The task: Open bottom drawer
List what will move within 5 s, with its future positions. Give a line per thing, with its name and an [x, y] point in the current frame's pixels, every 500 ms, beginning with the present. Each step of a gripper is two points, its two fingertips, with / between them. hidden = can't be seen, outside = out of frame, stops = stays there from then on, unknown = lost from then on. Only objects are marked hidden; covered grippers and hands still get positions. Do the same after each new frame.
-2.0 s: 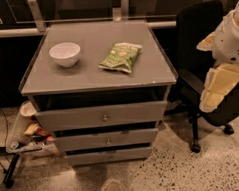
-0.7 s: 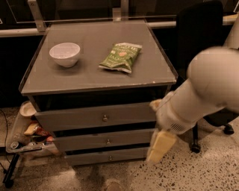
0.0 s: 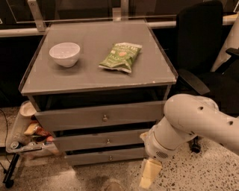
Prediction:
robot gripper with yellow fingers: [141, 137]/[143, 188] [136, 142]/[138, 190] [133, 146]/[133, 190] [133, 147]/[131, 189] [134, 148]/[130, 186] [133, 149]/[129, 186] [129, 151]/[125, 187] [128, 153]/[122, 185] [127, 153]/[120, 183] [128, 153]/[121, 181] [131, 150]/[121, 176]

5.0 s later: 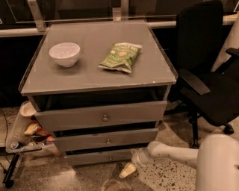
gray drawer with metal knob: [108, 146] [108, 146] [108, 146] [108, 146] [108, 147] [108, 148] [108, 151] [108, 155] [108, 160] [109, 163] [109, 164]
robot gripper with yellow fingers: [131, 150]/[121, 176] [132, 149]/[122, 174] [133, 148]/[123, 171] [134, 147]/[123, 169] [134, 148]/[123, 170] [133, 148]/[122, 171] [134, 151]/[123, 175] [133, 157]/[126, 183] [134, 163]/[127, 189] [134, 167]/[128, 190] [134, 167]/[129, 190]

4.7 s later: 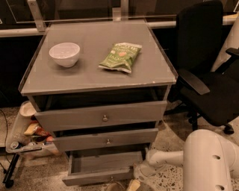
gray drawer with metal knob: [109, 163] [109, 165] [109, 166] [109, 168] stops
robot gripper with yellow fingers: [134, 167]/[128, 190] [133, 168]/[129, 190] [134, 170]/[131, 190] [134, 172]/[132, 190] [134, 171]/[131, 190] [133, 171]/[131, 190] [134, 172]/[131, 190] [134, 171]/[132, 190] [135, 168]/[130, 190] [135, 165]/[129, 190] [134, 168]/[129, 190]

